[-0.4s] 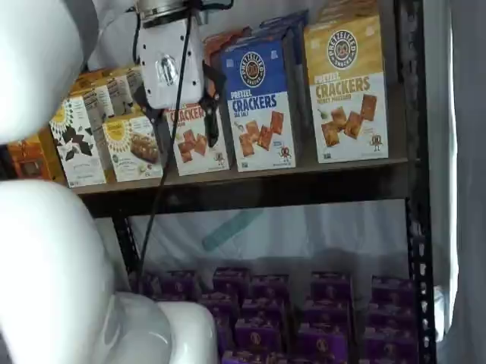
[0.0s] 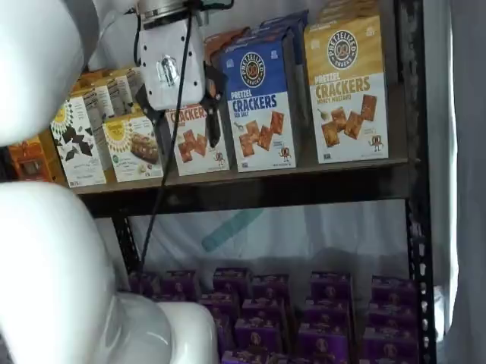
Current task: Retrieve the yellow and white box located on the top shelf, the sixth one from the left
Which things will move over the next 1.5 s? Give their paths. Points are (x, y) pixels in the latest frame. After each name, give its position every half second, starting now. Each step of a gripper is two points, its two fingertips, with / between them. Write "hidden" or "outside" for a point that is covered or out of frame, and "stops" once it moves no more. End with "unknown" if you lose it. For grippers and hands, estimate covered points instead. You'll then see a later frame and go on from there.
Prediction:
gripper: (169, 149)/(213, 143) (186, 143)/(230, 134) (226, 122)/(269, 110) (255, 106)/(300, 93)

